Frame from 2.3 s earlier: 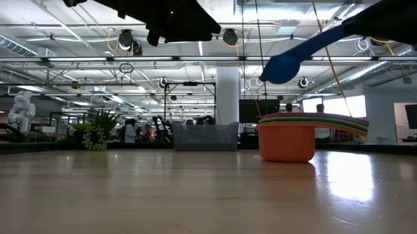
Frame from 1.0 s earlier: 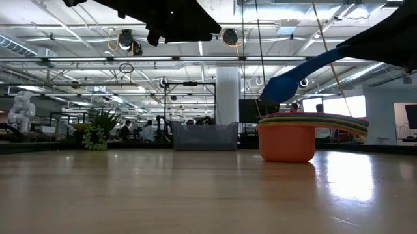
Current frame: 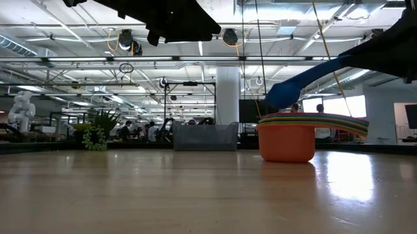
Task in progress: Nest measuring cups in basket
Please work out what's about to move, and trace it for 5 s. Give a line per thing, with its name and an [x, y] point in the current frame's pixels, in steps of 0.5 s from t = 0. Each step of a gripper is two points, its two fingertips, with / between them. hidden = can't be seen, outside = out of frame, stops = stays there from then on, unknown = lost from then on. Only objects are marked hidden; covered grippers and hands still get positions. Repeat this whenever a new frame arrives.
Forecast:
blue measuring cup: [302, 85] [301, 90] [301, 95] [302, 102] [302, 107] [303, 112] [303, 118] stops
robot's right gripper: [340, 59]/[340, 59] [341, 67]/[341, 67] [341, 69]/[341, 65] [343, 84]/[341, 68] [354, 108]/[345, 88] [365, 102]/[351, 85] [368, 79]/[353, 68] [354, 50]/[344, 53] [363, 41]/[352, 59] [371, 69]/[364, 84] [383, 47]/[367, 77]

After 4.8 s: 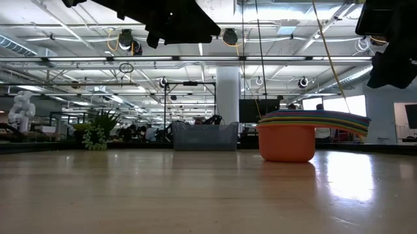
robot's left gripper: [213, 39]/[220, 32] [212, 40]/[220, 33] [213, 47]/[221, 39] [236, 65]/[247, 59] [275, 90]/[286, 86] [272, 99]/[281, 96] [274, 107]/[283, 106] [274, 117]/[282, 117] [270, 121]/[278, 121] [267, 123]/[275, 124] [267, 124]/[274, 125]
robot's right gripper: [380, 64]/[370, 83] [410, 56]/[372, 81] outside/[375, 91] [393, 132]/[364, 93] [383, 143]/[362, 96] [373, 156]/[349, 109] [365, 162]/[343, 119] [361, 162]/[340, 121] [355, 159]/[336, 120] [354, 159]/[336, 120] [352, 155]/[335, 117]

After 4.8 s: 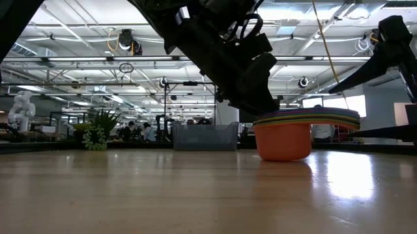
blue measuring cup: [297, 116] [296, 114] [294, 113] [293, 111] [292, 111] [289, 110] [280, 106] [270, 101] [244, 89] [219, 70] [209, 69]
stack of colourful measuring cups: [294, 131] [293, 130] [292, 128] [291, 126] [291, 126] [287, 125] [279, 120] [270, 114] [244, 100] [217, 80] [208, 77]
robot's left gripper: [267, 124]/[274, 125] [266, 125]/[273, 126] [265, 126]/[272, 128] [266, 125]/[274, 126] [267, 112]/[275, 112] [249, 59]/[257, 58] [223, 43]/[231, 43] [213, 78]/[220, 81] [196, 76]/[203, 81] [164, 73]/[171, 78] [170, 49]/[176, 51]
robot's right gripper: [352, 157]/[336, 118] [350, 151]/[337, 121] [346, 141]/[339, 125] [342, 133]/[338, 121] [341, 130]/[338, 120] [335, 121]/[332, 111] [310, 91]/[308, 83] [299, 86]/[298, 78] [269, 76]/[268, 69] [239, 51]/[239, 45] [228, 62]/[229, 57]

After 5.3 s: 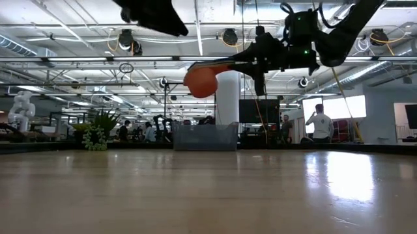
blue measuring cup: [205, 70] [199, 92] [198, 115] [199, 122] [199, 123] [200, 124] [200, 124] [203, 126] [207, 130] stops
stack of colourful measuring cups: [205, 78] [199, 100] [198, 122] [199, 129] [200, 130] [201, 131] [201, 132] [202, 134] [205, 137] stops
robot's left gripper: [180, 36]/[186, 36] [181, 65]/[186, 64] [179, 70]/[185, 69] [179, 72]/[185, 72] [179, 73]/[185, 73] [179, 74]/[184, 74] [178, 75]/[184, 74] [178, 76]/[184, 75] [179, 76]/[184, 75] [178, 60]/[184, 58] [179, 54]/[183, 50]
robot's right gripper: [229, 62]/[229, 57] [216, 75]/[215, 71] [214, 100]/[213, 95] [215, 107]/[214, 103] [217, 112]/[215, 106] [221, 117]/[219, 111] [222, 121]/[218, 110] [229, 111]/[225, 102] [228, 103]/[225, 94] [237, 63]/[236, 61] [251, 45]/[248, 48]

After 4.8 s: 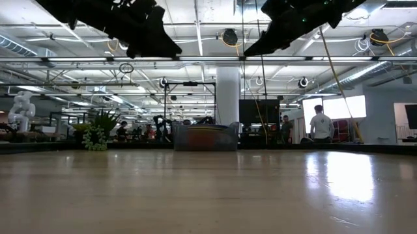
robot's left gripper: [177, 57]/[183, 54] [177, 53]/[180, 48] [166, 67]/[168, 64] [161, 71]/[162, 69] [141, 77]/[141, 77] [124, 83]/[124, 83] [121, 74]/[121, 74] [115, 68]/[115, 67] [112, 68]/[112, 68] [112, 61]/[112, 61] [102, 46]/[102, 46]
robot's right gripper: [246, 49]/[244, 51] [259, 48]/[257, 51] [272, 51]/[271, 53] [278, 66]/[278, 66] [281, 73]/[281, 73] [302, 73]/[302, 73] [319, 65]/[319, 65] [330, 59]/[330, 59] [335, 54]/[335, 54] [331, 63]/[331, 63] [331, 63]/[331, 63]

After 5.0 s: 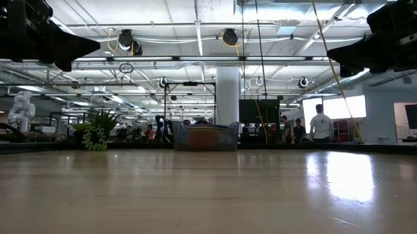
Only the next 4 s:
robot's left gripper: [102, 46]/[102, 46] [101, 51]/[101, 51] [105, 58]/[105, 57] stops

